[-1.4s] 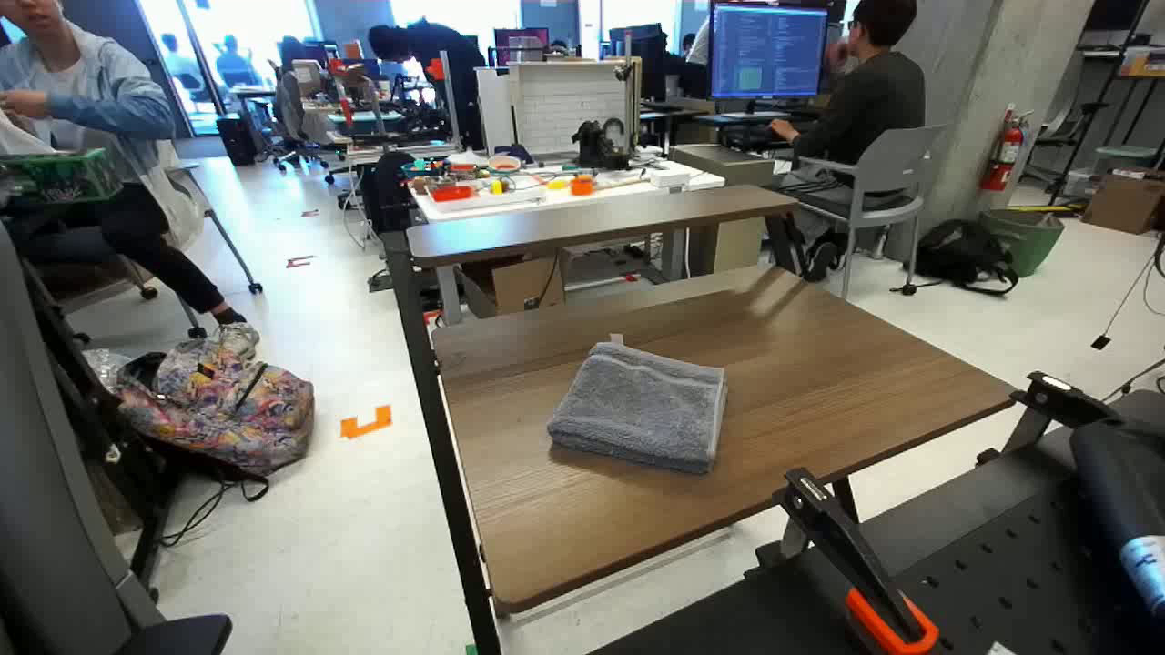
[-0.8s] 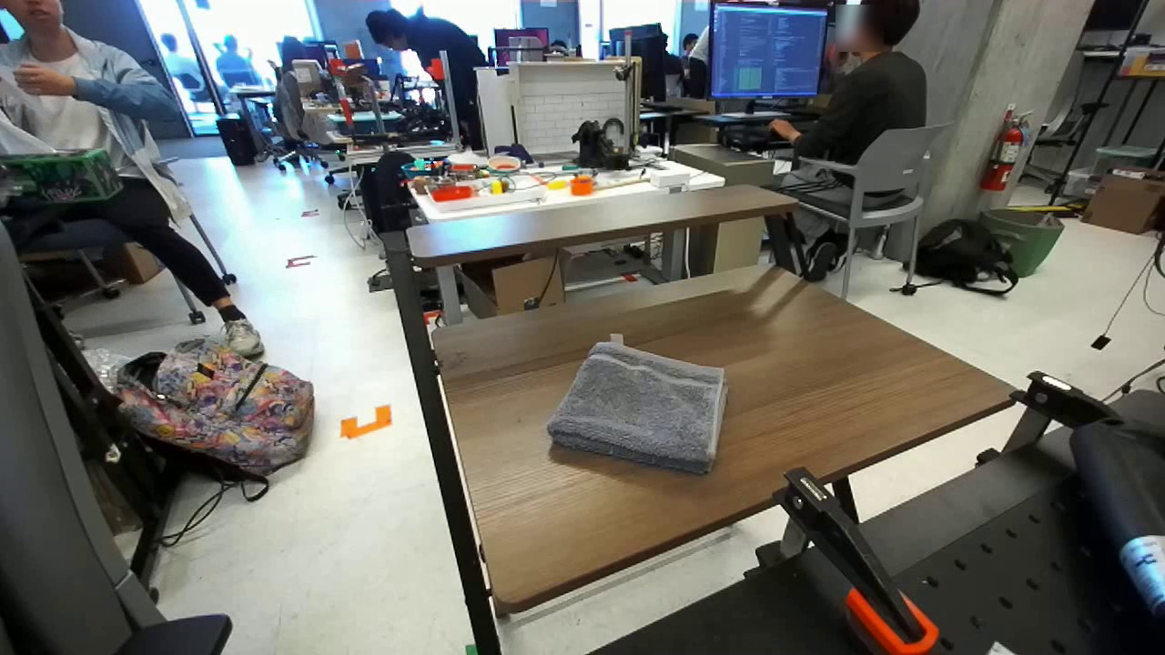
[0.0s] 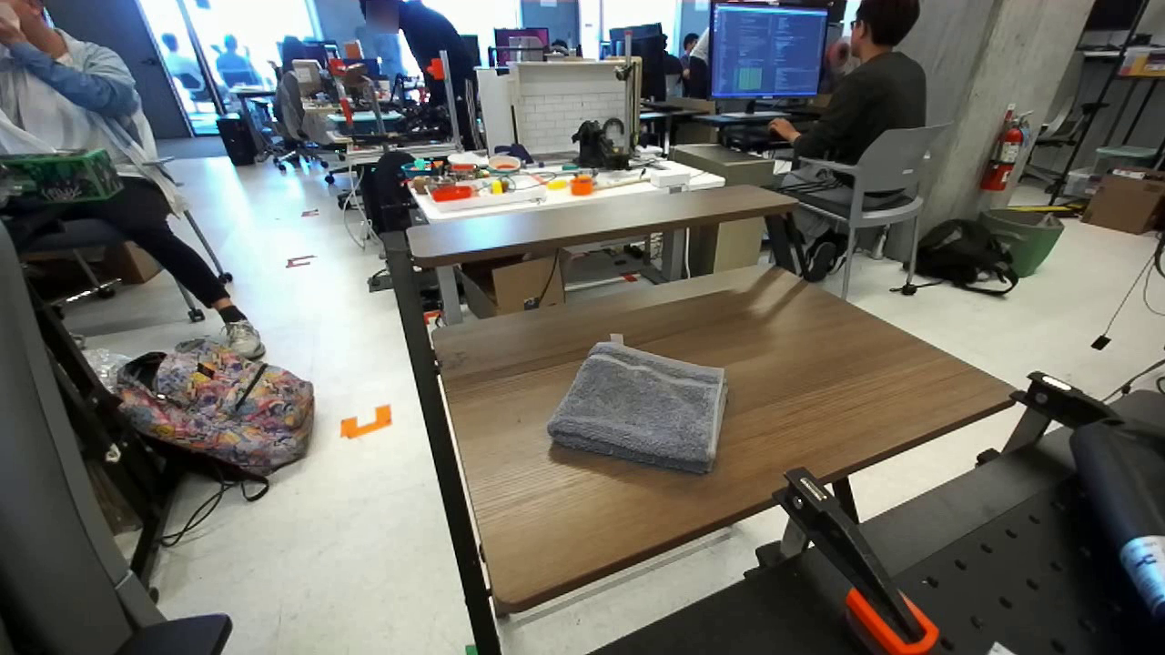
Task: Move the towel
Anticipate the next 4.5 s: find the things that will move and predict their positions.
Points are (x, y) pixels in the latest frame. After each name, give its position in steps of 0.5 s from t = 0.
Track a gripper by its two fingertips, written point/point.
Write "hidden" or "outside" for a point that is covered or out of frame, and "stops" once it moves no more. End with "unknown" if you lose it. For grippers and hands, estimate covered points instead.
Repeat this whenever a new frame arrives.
folded gray towel: (639, 408) (639, 408) (639, 408) (639, 408) (639, 407) (642, 405) (655, 399) (697, 383) (751, 368) (786, 358)
gripper: outside (977, 94)/(922, 103) (825, 271)/(770, 298) (704, 339)/(641, 364) (650, 356)/(585, 375) (626, 380)/(561, 399) (640, 380)/(578, 397) (686, 364)/(626, 380) (740, 347)/(682, 362) (782, 329)/(725, 343)

